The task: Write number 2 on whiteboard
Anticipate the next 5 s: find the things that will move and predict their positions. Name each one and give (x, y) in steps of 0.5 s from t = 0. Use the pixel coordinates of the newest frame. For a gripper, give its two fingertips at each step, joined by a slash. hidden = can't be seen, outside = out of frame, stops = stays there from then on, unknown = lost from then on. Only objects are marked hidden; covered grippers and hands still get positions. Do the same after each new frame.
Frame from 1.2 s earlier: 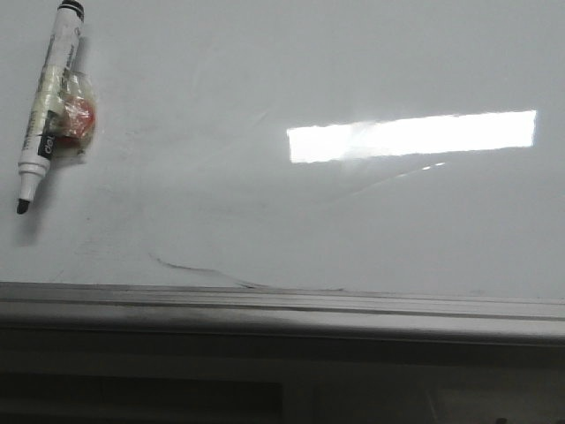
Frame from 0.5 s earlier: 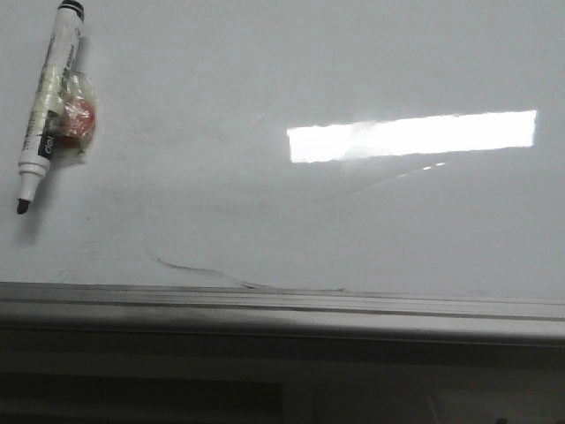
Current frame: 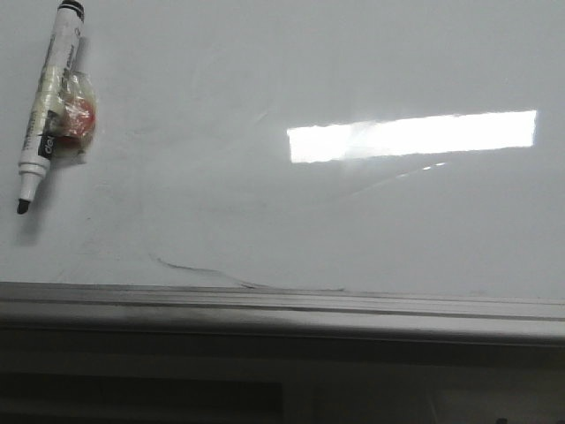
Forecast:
white marker with taped red magnet: (53, 108) (53, 108) (53, 108) (53, 108) (53, 108) (53, 108) (53, 108) (54, 106) (52, 77) (50, 41) (64, 82)
left black gripper: outside outside outside outside outside outside (21, 77)/(14, 110) (54, 151)/(33, 164) (55, 146)/(33, 143) (48, 121)/(28, 104) (41, 183)/(15, 139)

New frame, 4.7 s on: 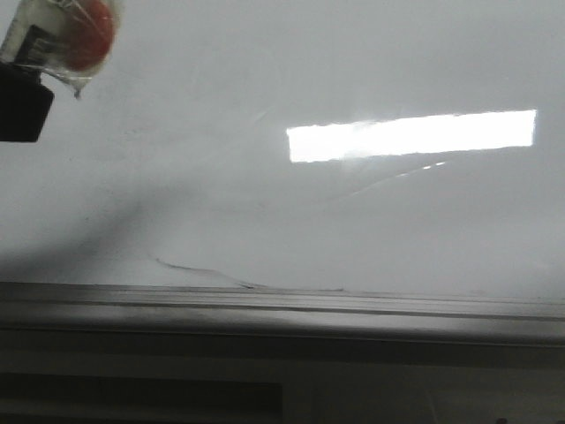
white marker with taped red magnet: (49, 26) (75, 119) (63, 167) (53, 185) (188, 39) (245, 10) (258, 27) (313, 22) (252, 130) (424, 140) (421, 121)
left black gripper: (46, 110)/(26, 88) (37, 231)/(7, 172) (30, 263)/(4, 224) (23, 286)/(2, 253) outside outside outside outside outside outside outside
right black gripper: outside (247, 108)/(219, 53) (52, 150)/(36, 101) (44, 148)/(20, 101) outside outside outside outside (263, 118)/(245, 88) (471, 102)/(456, 71) (473, 74)/(456, 42)

